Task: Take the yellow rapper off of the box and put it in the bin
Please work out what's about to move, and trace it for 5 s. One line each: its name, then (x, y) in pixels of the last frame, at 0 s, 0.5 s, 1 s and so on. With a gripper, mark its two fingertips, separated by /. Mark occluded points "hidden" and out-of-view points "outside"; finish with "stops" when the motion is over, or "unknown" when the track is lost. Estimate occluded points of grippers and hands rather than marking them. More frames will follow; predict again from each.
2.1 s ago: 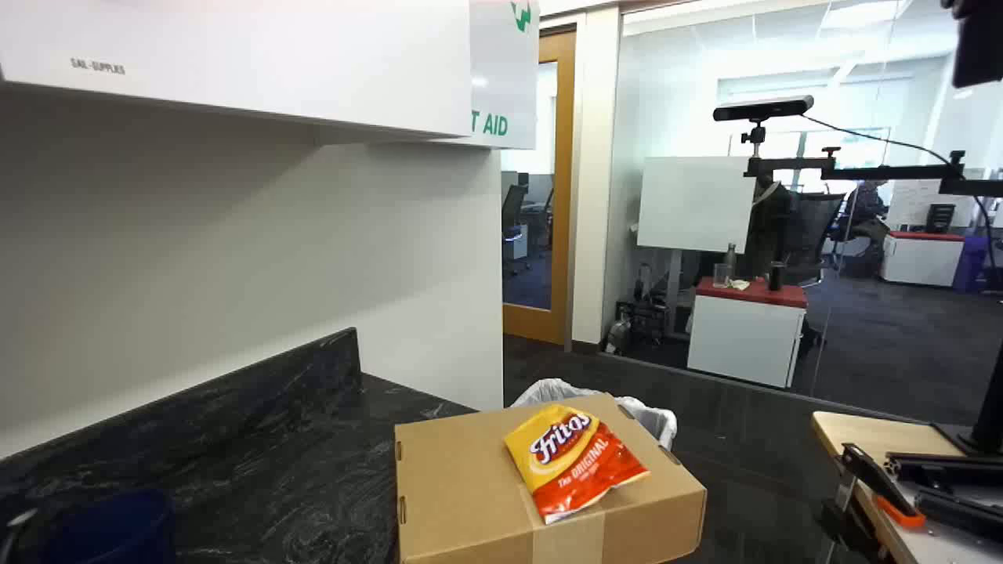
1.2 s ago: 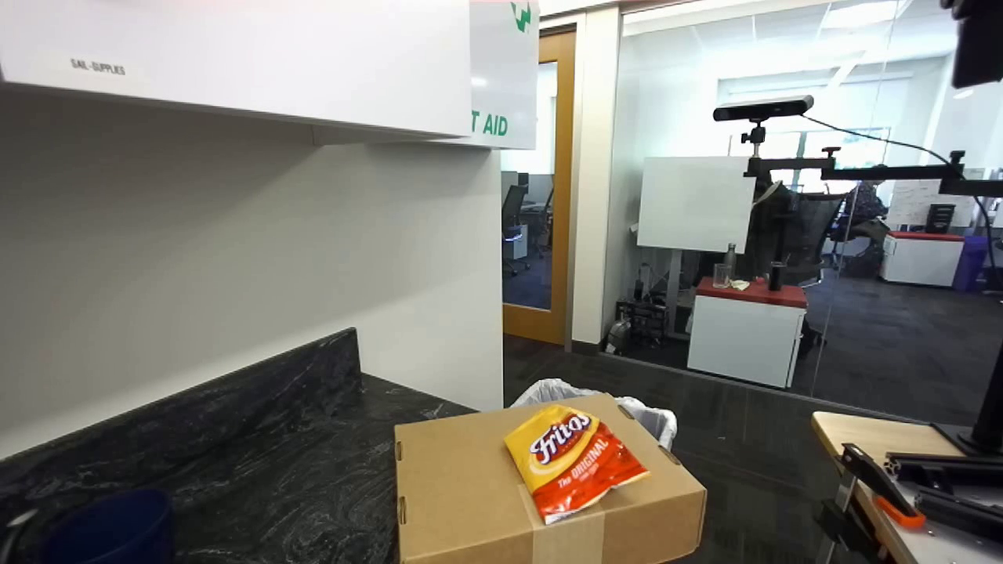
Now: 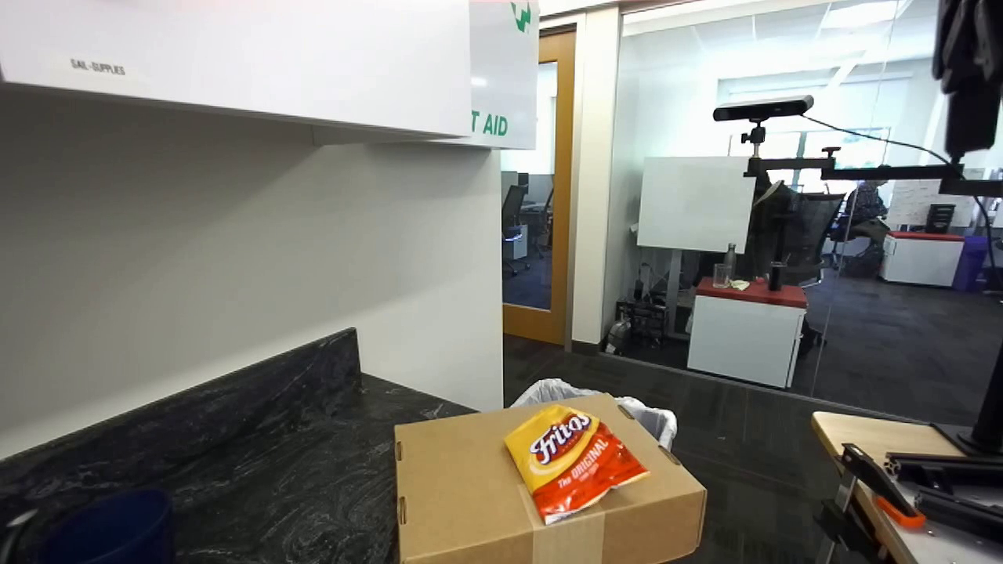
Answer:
gripper: (963, 148)/outside (907, 292)/(941, 365) (747, 284)/(744, 348) (703, 307)/(684, 365) (668, 317)/(639, 366) (653, 330)/(621, 376) (657, 365)/(629, 414) (644, 351)/(621, 401) (635, 356)/(611, 405) (616, 435)/(581, 485) (598, 452)/(555, 495)

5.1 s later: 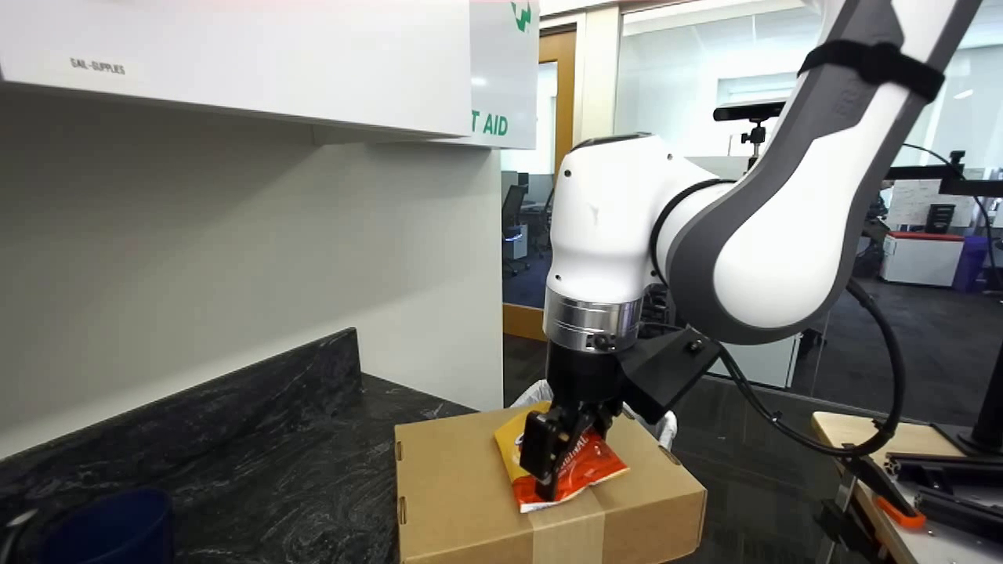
yellow and red Fritos wrapper: (558, 454) (533, 458) (534, 446) (545, 415) (542, 389) (544, 363) (550, 337) (555, 311) (564, 274) (581, 233) (612, 218)
gripper: (592, 452)/(548, 494) (561, 457)/(534, 477) (555, 459)/(551, 462) (559, 419)/(558, 420) (554, 396)/(553, 397) (540, 360)/(539, 361) (539, 295)/(537, 295) (566, 300)/(564, 300) (572, 301)/(570, 302) (589, 228)/(588, 228) (617, 219)/(616, 219)

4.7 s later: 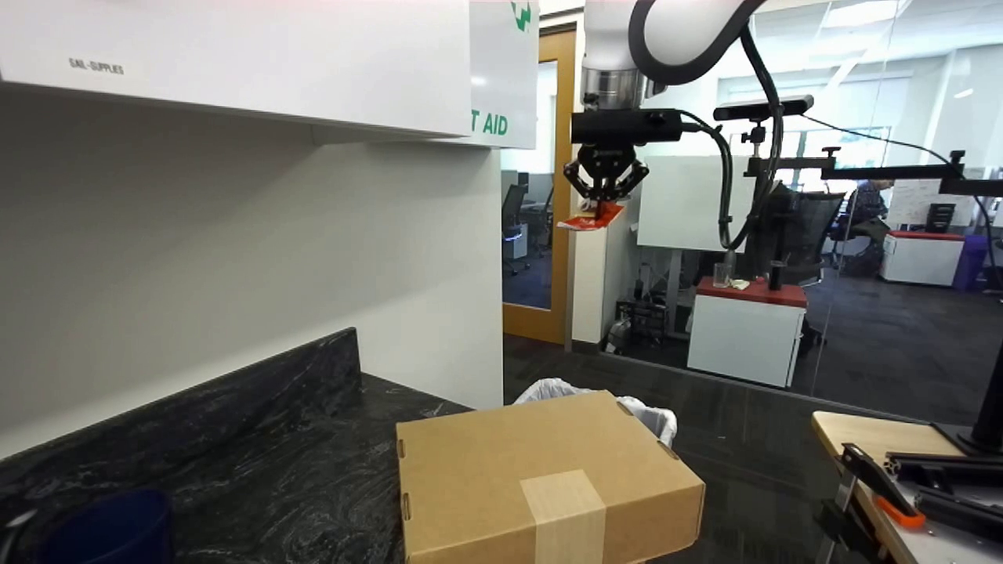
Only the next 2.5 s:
yellow and red Fritos wrapper: (592, 215) (629, 221) (650, 278) (633, 303) (617, 306) (617, 345)
gripper: (602, 219)/(600, 219) (635, 223)/(634, 223) (663, 286)/(661, 286) (638, 302)/(636, 303) (626, 300)/(625, 301) (631, 295)/(617, 305)

